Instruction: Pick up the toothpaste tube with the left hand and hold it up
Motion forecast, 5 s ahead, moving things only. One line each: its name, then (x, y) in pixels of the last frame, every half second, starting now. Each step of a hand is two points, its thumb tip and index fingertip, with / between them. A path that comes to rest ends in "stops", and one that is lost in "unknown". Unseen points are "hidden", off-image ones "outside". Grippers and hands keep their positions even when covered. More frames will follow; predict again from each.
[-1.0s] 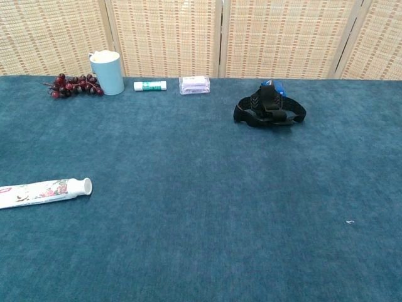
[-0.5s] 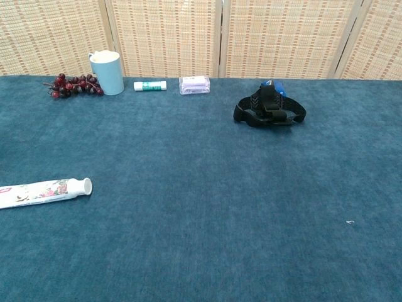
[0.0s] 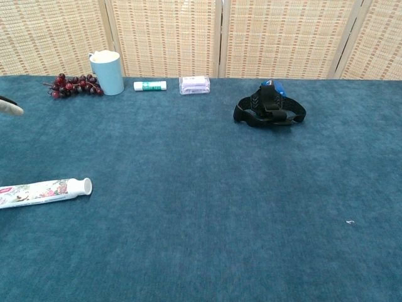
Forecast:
floral toothpaste tube: (40, 193) (40, 193) (40, 193) (40, 188) (40, 185) (40, 185) (42, 184) (43, 177) (46, 155) (82, 127) (111, 113)
left robot hand: (0, 159)/(22, 113) (19, 189)/(47, 148) (31, 201)/(56, 167) (35, 202)/(56, 172) (38, 200)/(57, 174) (40, 196)/(57, 175) (44, 193)/(56, 176) (48, 183)/(56, 168) (55, 161)/(61, 145) (87, 134)/(95, 116) (116, 120)/(124, 101)
right robot hand: outside outside outside outside outside outside outside outside outside (365, 59)/(343, 54) (274, 71)/(232, 72)

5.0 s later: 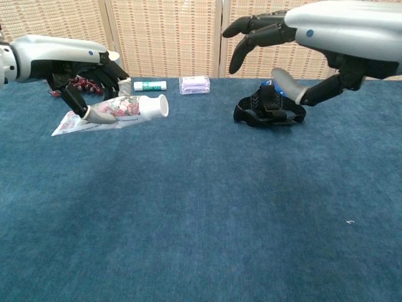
floral toothpaste tube: (111, 113) (123, 106) (126, 105) (123, 103) (117, 100) (113, 98) (111, 95) (110, 92) (107, 97) (112, 128) (120, 147)
left robot hand: (116, 120)/(124, 101) (129, 113)/(137, 93) (133, 111)/(140, 91) (133, 109)/(140, 89) (131, 106)/(136, 87) (128, 103)/(135, 86) (130, 101)/(136, 84) (132, 99)/(138, 82) (128, 103)/(135, 85) (129, 135)/(137, 119) (125, 148)/(136, 137)
right robot hand: (274, 71)/(232, 72) (222, 82)/(187, 83) (207, 86)/(173, 86) (206, 94)/(176, 94) (211, 95)/(181, 95) (216, 97)/(187, 98) (218, 99)/(191, 101) (216, 102)/(189, 103) (224, 89)/(196, 89) (288, 41)/(250, 41) (344, 27)/(301, 27)

